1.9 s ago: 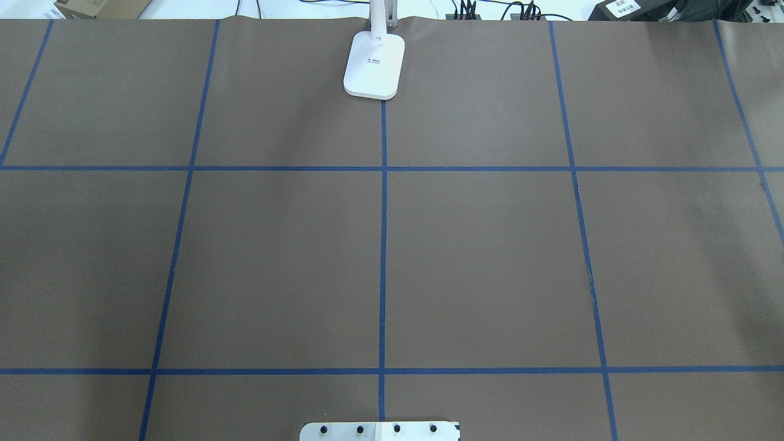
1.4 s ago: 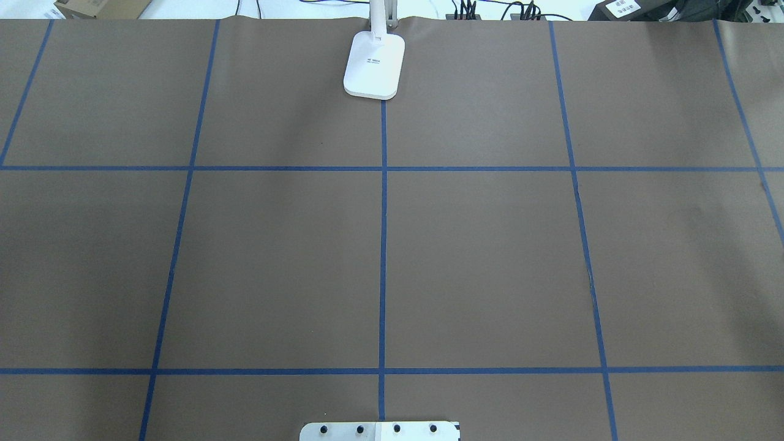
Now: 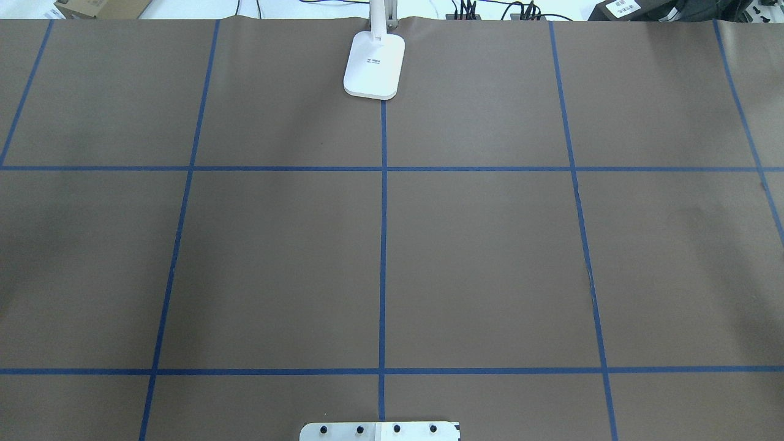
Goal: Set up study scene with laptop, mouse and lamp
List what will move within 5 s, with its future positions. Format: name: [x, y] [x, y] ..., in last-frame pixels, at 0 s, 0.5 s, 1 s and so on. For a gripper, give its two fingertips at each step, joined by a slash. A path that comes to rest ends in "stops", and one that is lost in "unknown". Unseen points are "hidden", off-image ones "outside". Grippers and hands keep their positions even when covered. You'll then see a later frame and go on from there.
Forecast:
open grey laptop: hidden hidden hidden [106, 185] [184, 171] [237, 176] [277, 190] [289, 178] [288, 170] [285, 163] [283, 157]
robot's left gripper: outside outside outside [43, 95]/[45, 93] [147, 88]/[148, 86] [216, 98]/[217, 96] [256, 104]/[257, 102] [273, 93]/[273, 91] [272, 86]/[273, 85] [270, 82]/[271, 81] [269, 78]/[270, 77]

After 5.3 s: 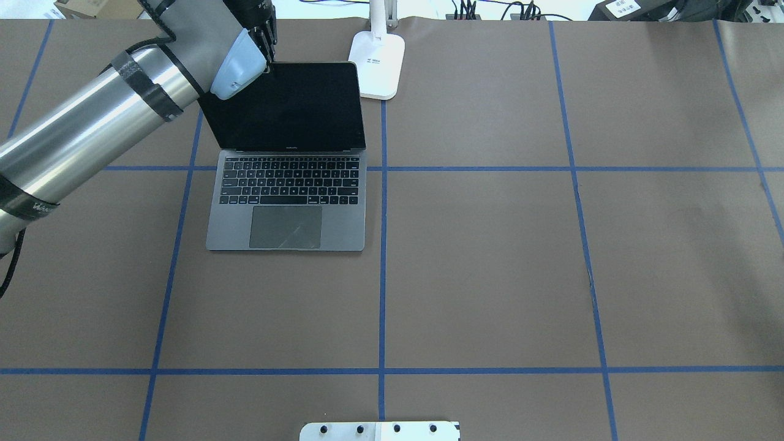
robot's left gripper: [271, 77]/[272, 75] [260, 88]/[272, 54] [230, 68]/[245, 27] [169, 90]/[197, 46] [113, 120]/[156, 84] [62, 149]/[117, 125] [44, 158]/[102, 142] stops

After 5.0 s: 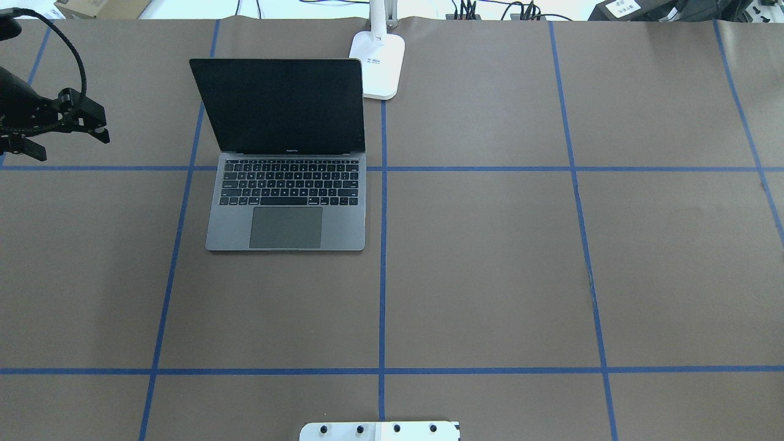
black mouse pad: hidden hidden hidden hidden [768, 335] [720, 287] [667, 274] [625, 270] [586, 268] [547, 267] [519, 252]
robot's right gripper: outside outside outside outside outside [730, 251]/[731, 251] [678, 228]/[678, 228] [611, 239]/[611, 239] [563, 235]/[563, 235] [564, 225]/[564, 225] [521, 203]/[522, 203]

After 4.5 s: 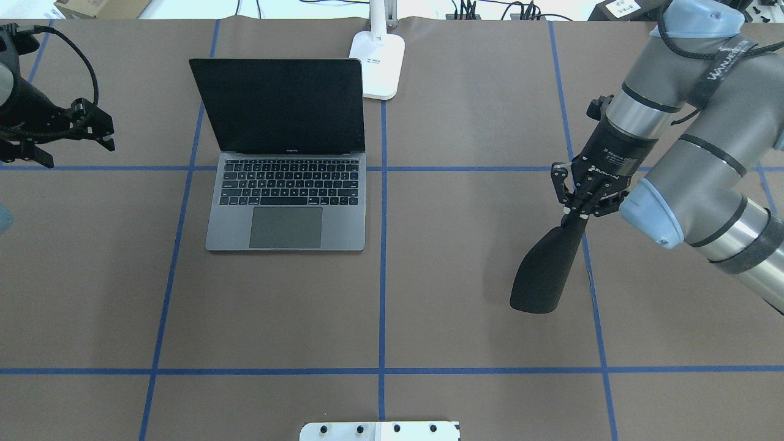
black mouse pad: [548, 267] [520, 253] [493, 240] [474, 236] [456, 232] [447, 228] [442, 226] stops
robot's left gripper: [54, 161]/[110, 146] [54, 160]/[112, 145] [55, 161]/[111, 146] [60, 160]/[115, 145] [61, 160]/[116, 145] [61, 160]/[115, 146] [61, 160]/[115, 146] [60, 161]/[115, 147] [50, 167]/[105, 155] outside/[50, 204] outside
robot's right gripper: [564, 226]/[564, 226] [523, 203]/[523, 203] [477, 199]/[477, 199] [453, 198]/[453, 198] [440, 190]/[441, 191] [432, 187]/[433, 187] [425, 178]/[431, 180] [404, 144]/[439, 153] [415, 109]/[456, 121] [493, 106]/[533, 120] [563, 122]/[606, 133]

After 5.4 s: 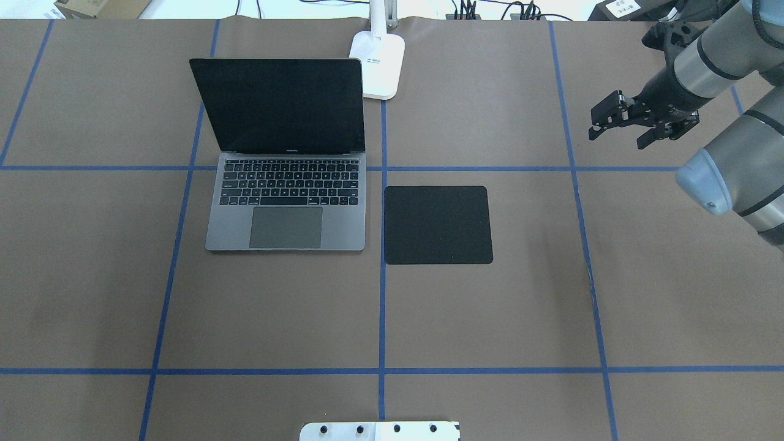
robot's right gripper: [592, 136]/[636, 144] [603, 147]/[648, 155] [603, 156]/[648, 163] [602, 156]/[647, 163] [599, 155]/[644, 162] [597, 155]/[643, 162] [596, 156]/[641, 163] stops

